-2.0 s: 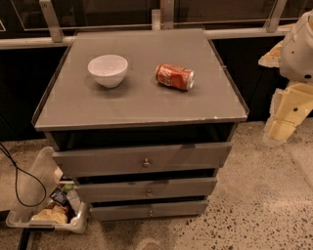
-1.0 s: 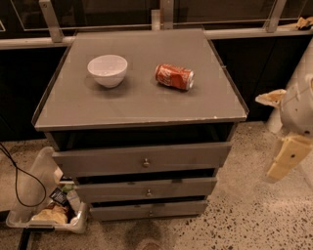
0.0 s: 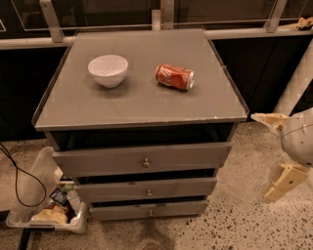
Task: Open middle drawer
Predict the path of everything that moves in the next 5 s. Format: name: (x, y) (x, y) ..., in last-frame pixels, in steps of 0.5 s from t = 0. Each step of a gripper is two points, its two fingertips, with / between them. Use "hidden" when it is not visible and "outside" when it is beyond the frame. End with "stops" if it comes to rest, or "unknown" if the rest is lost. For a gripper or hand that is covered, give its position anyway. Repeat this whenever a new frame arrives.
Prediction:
robot gripper: (251, 116)/(264, 200) (234, 127)/(249, 208) (219, 139)/(229, 211) (210, 150)/(214, 215) (206, 156)/(207, 219) (201, 161)/(200, 221) (195, 168)/(190, 223) (192, 171)/(186, 222) (191, 174)/(186, 223) (190, 173)/(183, 220) (189, 171)/(180, 216)

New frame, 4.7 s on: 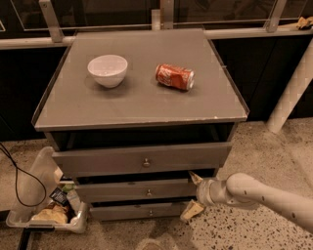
gray wooden drawer with knob: (146, 188) (146, 188) (145, 188) (145, 189) (145, 190) (145, 191) (144, 192) stops
robot gripper: (189, 171)/(182, 219) (188, 171)/(179, 214) (186, 171)/(177, 206) (183, 173)/(176, 197) (181, 176)/(178, 190) (181, 177)/(178, 191) (181, 179)/(179, 193) (182, 179)/(179, 192) (182, 179)/(179, 192) (181, 180)/(178, 199) (181, 180)/(177, 208)

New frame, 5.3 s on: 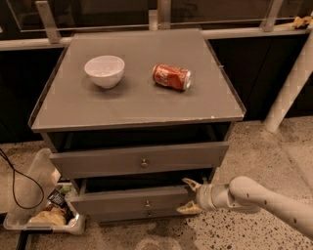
gray wooden drawer with knob: (143, 195) (144, 197) (144, 199) (144, 199) (144, 199) (143, 200) (142, 201) (143, 204) (143, 207) stops
robot gripper: (182, 179)/(177, 210) (182, 187)/(180, 202) (182, 192)/(181, 207) (182, 192)/(181, 206) (182, 191)/(180, 209) (183, 189)/(180, 215) (188, 187)/(180, 221) (186, 201)/(184, 219) (186, 208)/(185, 224) stops

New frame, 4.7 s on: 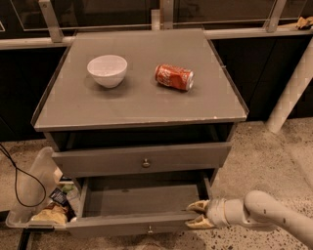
robot gripper: (186, 208)/(185, 223) (186, 208)/(185, 223) (188, 205)/(188, 236) (190, 204)/(190, 245) (188, 212)/(188, 231) stops

